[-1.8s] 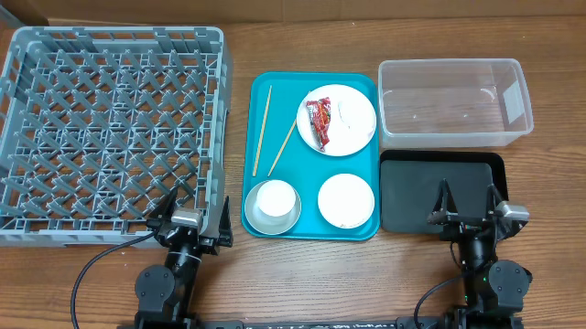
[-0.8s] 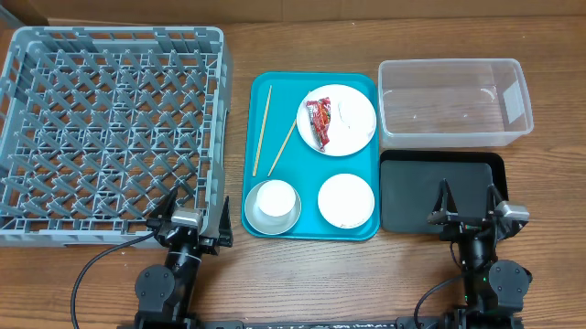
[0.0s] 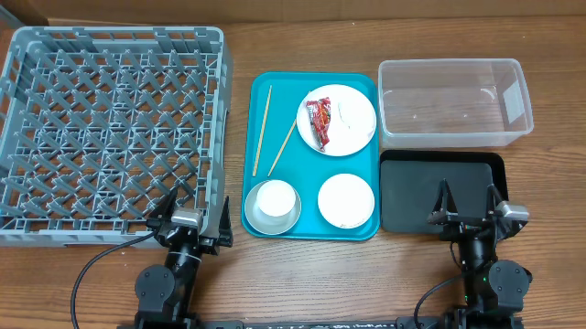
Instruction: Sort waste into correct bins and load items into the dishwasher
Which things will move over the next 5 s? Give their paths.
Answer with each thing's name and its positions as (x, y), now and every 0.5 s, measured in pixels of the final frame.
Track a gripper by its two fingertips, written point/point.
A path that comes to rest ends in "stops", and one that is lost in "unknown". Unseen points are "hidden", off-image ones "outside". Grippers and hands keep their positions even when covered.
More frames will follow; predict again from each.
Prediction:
white cup: (276, 198) (276, 198) (276, 198) (276, 198) (276, 198) (276, 198) (277, 193) (281, 181) (286, 167) (314, 129) (294, 124)
robot's left gripper: (178, 190)/(226, 198) (170, 190)/(220, 196) (177, 178)/(230, 193) (157, 151)/(217, 166) (193, 137)/(243, 148) (169, 149)/(221, 144) (145, 161)/(202, 150) (143, 166)/(200, 154) (151, 162)/(207, 154) (230, 122)/(252, 126) (257, 122)/(254, 117)
robot's right gripper: (444, 181)/(490, 187) (445, 180)/(491, 186) (446, 178)/(492, 174) (476, 144)/(527, 146) (444, 126)/(482, 131) (307, 175)/(334, 169) (286, 188)/(302, 186) (295, 194)/(302, 194) (307, 159)/(307, 159) (349, 119)/(350, 119) (327, 116)/(327, 116)

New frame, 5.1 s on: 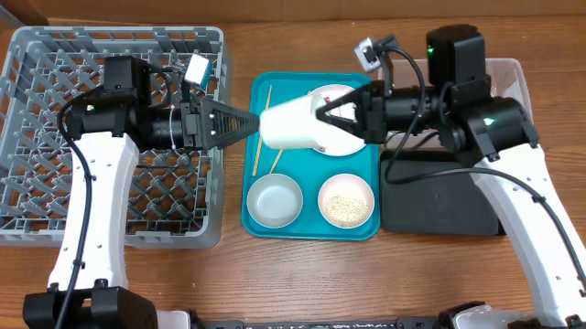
white cup: (290, 123) (277, 120) (271, 120) (269, 123) (267, 123) (238, 138) (169, 178) (147, 200) (154, 211) hidden hidden
robot's left gripper: (260, 122)/(257, 118) (265, 123)/(261, 121) (270, 126)/(265, 125) (269, 125)/(265, 130) (269, 126)/(266, 130) (230, 114)/(230, 118) (147, 192)/(175, 176) (122, 221)/(149, 201) (136, 223)/(162, 204) (124, 182)/(166, 155) (193, 153)/(233, 157)
robot's right gripper: (321, 115)/(321, 114) (301, 110)/(301, 110) (293, 110)/(293, 109) (286, 113)/(286, 113) (281, 125)/(286, 105) (320, 99)/(329, 87) (334, 133)/(363, 134) (335, 138)/(367, 139) (335, 139)/(367, 139) (335, 138)/(368, 138) (302, 154)/(340, 150)

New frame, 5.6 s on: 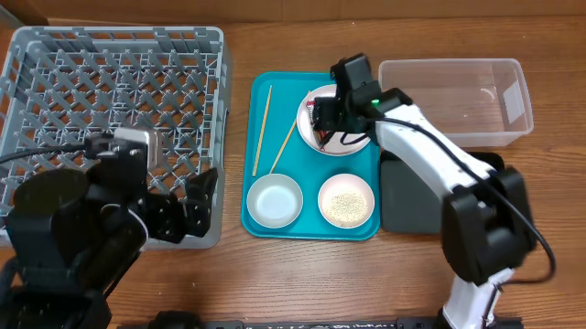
red snack wrapper: (319, 122) (322, 108) (360, 72) (401, 100) (396, 107) (396, 107) (396, 107) hidden hidden (396, 107) (396, 107)
crumpled white napkin: hidden hidden (350, 114) (350, 114) (350, 114) hidden hidden (352, 62) hidden (428, 108) (428, 108)
robot's right gripper: (312, 118)/(339, 118) (323, 138)/(323, 138) (389, 84)/(390, 84) (401, 114)/(426, 118) (328, 104)/(355, 100) (343, 118)/(359, 114) (340, 126)/(340, 126) (390, 81)/(395, 81) (381, 105)/(415, 107) (343, 182)/(372, 179) (361, 193)/(376, 194)

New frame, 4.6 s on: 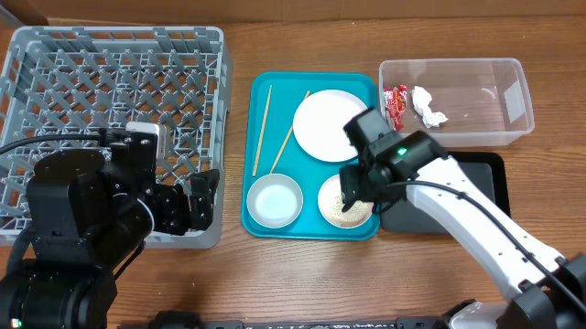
white bowl: (346, 200) (346, 200) (344, 201) (342, 201) (342, 201) hidden hidden (371, 179) (396, 179) (397, 189) (417, 173)
white rice: (346, 207) (346, 207) (346, 207) (344, 207) (344, 207) hidden hidden hidden hidden hidden (427, 198)
robot's right gripper: (345, 191)/(373, 188) (362, 195)/(377, 195) (362, 198)/(373, 199) (363, 204)/(371, 205) (339, 197)/(360, 192) (321, 224)/(332, 216) (327, 214)/(327, 214) (351, 182)/(351, 182) (390, 177)/(390, 177) (395, 185)/(395, 185) (424, 166)/(424, 166)

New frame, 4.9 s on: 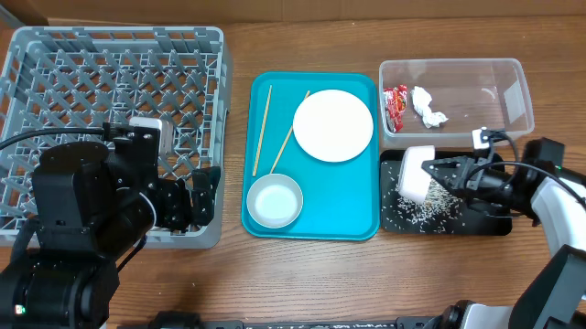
white bowl: (416, 174) (425, 170) (425, 168) (421, 168) (396, 180) (371, 192) (349, 190) stops
robot's right gripper: (421, 167)/(421, 167) (439, 159)/(439, 159) (440, 157)/(440, 157) (437, 156)/(437, 156) (413, 172)/(413, 172) (354, 198)/(354, 198) (325, 203)/(346, 194) (309, 160)/(357, 141) (371, 136)/(428, 122) (478, 166)/(544, 169) (452, 188)/(506, 193)

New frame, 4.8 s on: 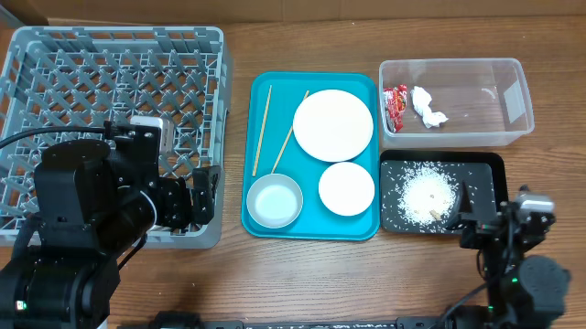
grey bowl: (275, 201) (275, 201) (275, 201) (275, 201) (275, 201) (275, 201) (275, 201) (275, 201) (275, 201) (245, 172) (206, 142)
robot's left gripper: (159, 163)/(217, 171) (159, 163)/(218, 170) (159, 163)/(218, 170) (160, 163)/(218, 171) (215, 149)/(263, 157) (281, 189)/(308, 195) (266, 201)/(295, 205) (230, 203)/(252, 200) (246, 208)/(251, 207) (246, 207)/(247, 207) (169, 139)/(169, 139)
robot's right gripper: (463, 183)/(522, 188) (442, 183)/(494, 185) stops

